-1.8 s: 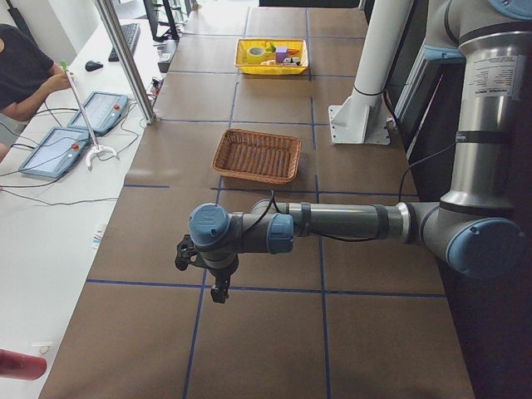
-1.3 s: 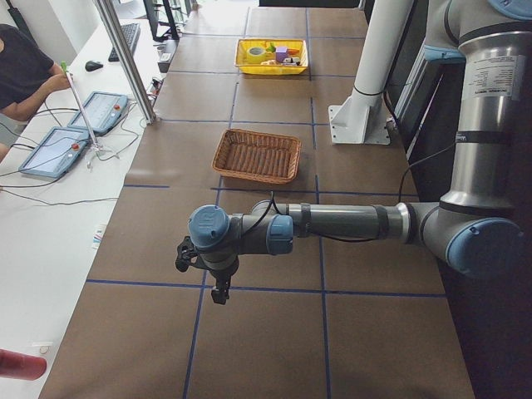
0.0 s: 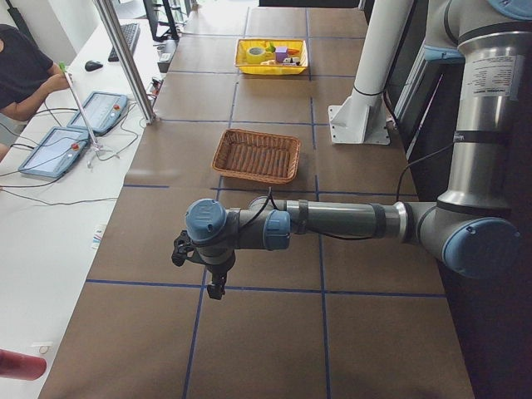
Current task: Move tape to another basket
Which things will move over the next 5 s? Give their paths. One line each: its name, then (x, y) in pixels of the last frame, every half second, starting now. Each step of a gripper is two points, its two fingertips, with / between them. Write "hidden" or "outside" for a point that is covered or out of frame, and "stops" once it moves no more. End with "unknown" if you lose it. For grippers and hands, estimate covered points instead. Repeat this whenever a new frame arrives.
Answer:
yellow tape roll: (255, 56) (255, 56) (255, 56) (255, 56) (255, 56) (255, 56) (255, 56) (256, 56) (257, 56) (253, 49) (248, 40)
robot's left gripper: (223, 292)/(232, 262) (223, 291)/(231, 261) (222, 291)/(231, 261) (223, 291)/(231, 261) (222, 290)/(231, 261) (222, 290)/(231, 260) (222, 290)/(231, 260) (222, 290)/(231, 260) (222, 289)/(231, 259) (221, 286)/(230, 256) (221, 280)/(230, 251)
robot's right gripper: (261, 1)/outside (252, 5)/outside (251, 21)/(251, 15) (254, 40)/(253, 33) (256, 49)/(256, 41) (258, 53)/(258, 45) (258, 55)/(258, 47) (259, 57)/(258, 49) (259, 55)/(259, 53) (254, 49)/(254, 48) (248, 40)/(248, 39)

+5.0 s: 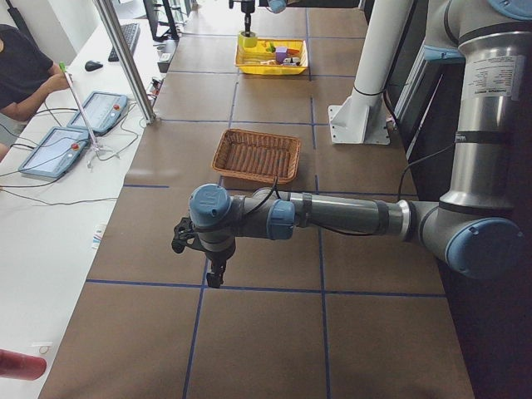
yellow tape roll: (248, 40) (248, 45) (248, 49) (253, 52) (261, 53) (268, 54) (276, 50) (283, 46) (293, 49) (302, 52) (307, 55)
robot's left gripper: (221, 281)/(230, 251) (221, 248)/(229, 219) (236, 196)/(237, 169) (251, 169)/(248, 145) (263, 150)/(257, 126) (269, 136)/(262, 112) (278, 111)/(269, 89) (287, 89)/(280, 68) (294, 73)/(287, 53) (303, 66)/(295, 47) (305, 63)/(297, 45)
robot's right gripper: (248, 40)/(248, 39) (244, 40)/(244, 39) (248, 50)/(249, 50) (255, 59)/(256, 59) (262, 62)/(263, 62) (271, 62)/(272, 64) (278, 57)/(279, 60) (286, 56)/(286, 59) (295, 60)/(296, 63) (304, 64)/(305, 67) (309, 67)/(310, 70)

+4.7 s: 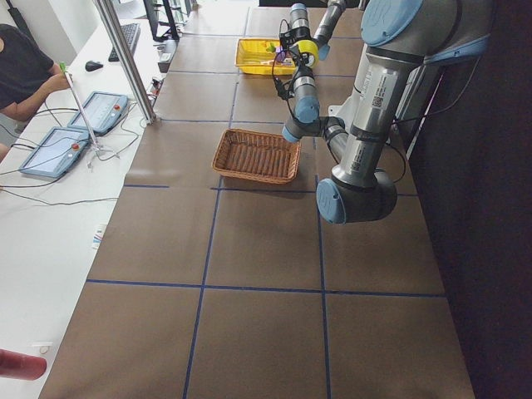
yellow tape roll: (305, 53) (309, 57) (313, 60) (313, 61) (312, 62) (311, 63) (310, 63) (309, 63) (308, 63) (303, 66) (297, 70)
robot's right gripper: (306, 65)/(307, 68) (310, 68)/(311, 72) (315, 72)/(316, 75) (315, 73)/(316, 76) (314, 74)/(315, 77) (313, 74)/(314, 77) (312, 74)/(313, 77) (311, 73)/(312, 77) (309, 67)/(312, 80) stops

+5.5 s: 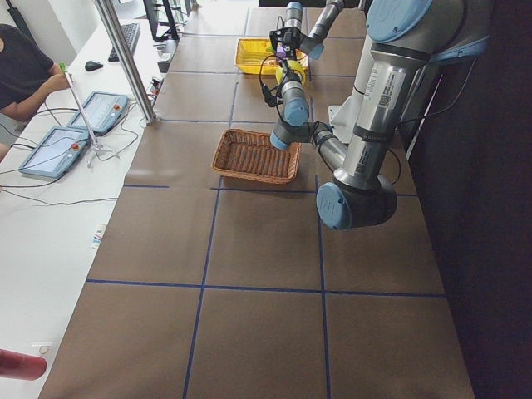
yellow tape roll: (290, 74) hidden hidden hidden (254, 150) (253, 153) (252, 157) stops
robot's left gripper: (286, 66)/(285, 62) (271, 83)/(270, 78) (265, 101)/(265, 96) (262, 124)/(263, 120) (259, 143)/(260, 140) (253, 152)/(256, 147) (250, 151)/(256, 138) (237, 153)/(246, 139) (220, 192)/(230, 173) (212, 257)/(224, 232) (216, 294)/(226, 264)
robot's right gripper: (288, 58)/(291, 72) (259, 53)/(263, 61) (244, 51)/(246, 52) (243, 48)/(242, 44) (250, 39)/(247, 33) (253, 24)/(249, 17) (259, 18)/(255, 11) (267, 10)/(263, 4) (268, 7)/(265, 1) stops

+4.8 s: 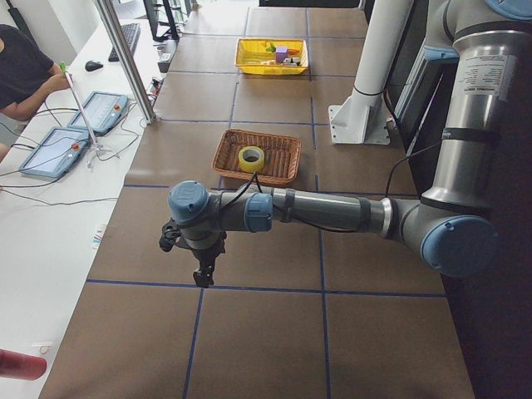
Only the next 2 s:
robot's left gripper: (212, 284)/(223, 255) (226, 305)/(235, 274) stops

